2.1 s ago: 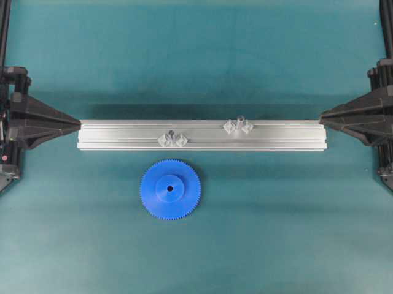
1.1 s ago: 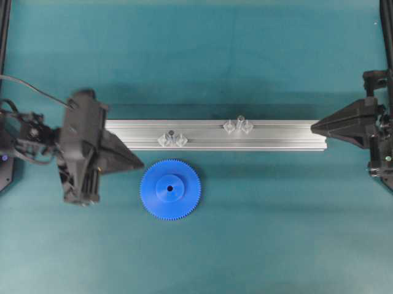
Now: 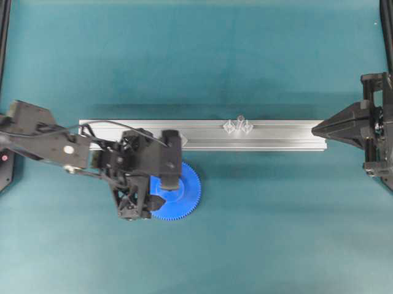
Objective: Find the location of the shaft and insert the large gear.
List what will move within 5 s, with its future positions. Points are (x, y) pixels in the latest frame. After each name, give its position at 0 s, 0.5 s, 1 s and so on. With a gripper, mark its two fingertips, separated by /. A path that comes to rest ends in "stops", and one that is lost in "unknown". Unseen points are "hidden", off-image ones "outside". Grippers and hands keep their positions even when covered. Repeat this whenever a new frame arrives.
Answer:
large blue gear: (170, 189) (170, 189) (170, 189) (171, 189) (176, 187) (195, 168) (214, 149) (234, 127) (244, 120) stops
robot's left gripper: (175, 164)/(173, 205) (182, 169)/(179, 208) (184, 170)/(181, 209) (176, 170)/(173, 208) (180, 176)/(177, 205) (193, 169)/(190, 201) (216, 129)/(213, 163) (240, 112)/(237, 145) (249, 105)/(247, 137) (245, 105)/(243, 136) (243, 111)/(241, 142)
robot's right gripper: (316, 127)/(316, 126) (321, 125)/(321, 124) (325, 126)/(325, 126) (325, 126)/(325, 126) (325, 126)/(325, 126) (329, 125)/(329, 125) (328, 123)/(328, 123) (333, 123)/(333, 122) stops

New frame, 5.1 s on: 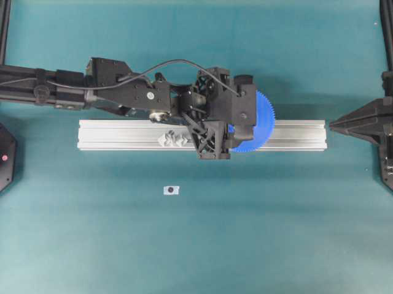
robot's left gripper: (241, 115)/(238, 146) (244, 111)/(242, 143) (254, 100)/(254, 131) (258, 99)/(257, 131) (256, 101)/(256, 132) (249, 103)/(248, 134) (250, 100)/(248, 135) (262, 97)/(261, 134) (255, 98)/(253, 135) (254, 97)/(250, 134) (246, 100)/(243, 137)

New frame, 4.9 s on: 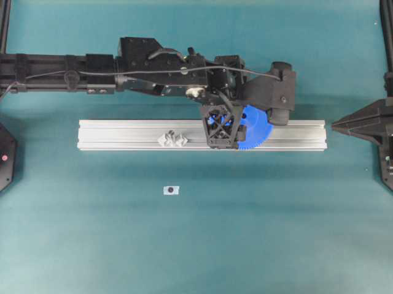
robot's left gripper: (248, 99)/(245, 136) (241, 102)/(237, 138) (237, 103)/(233, 139) (242, 98)/(238, 135) (260, 86)/(258, 125) (256, 88)/(254, 124) (240, 84)/(243, 120) (222, 80)/(225, 118) (196, 80)/(199, 120) (169, 85)/(171, 125) (154, 90)/(154, 133)

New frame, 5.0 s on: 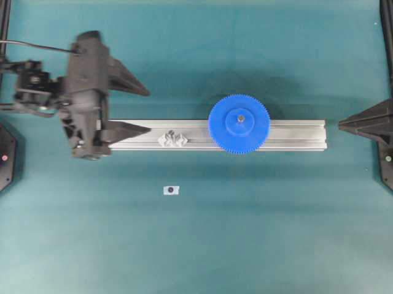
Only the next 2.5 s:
robot's left gripper: (154, 90)/(154, 133) (139, 96)/(138, 138) (130, 97)/(129, 140) (124, 99)/(123, 142) (120, 100)/(118, 142) (119, 101)/(117, 143)

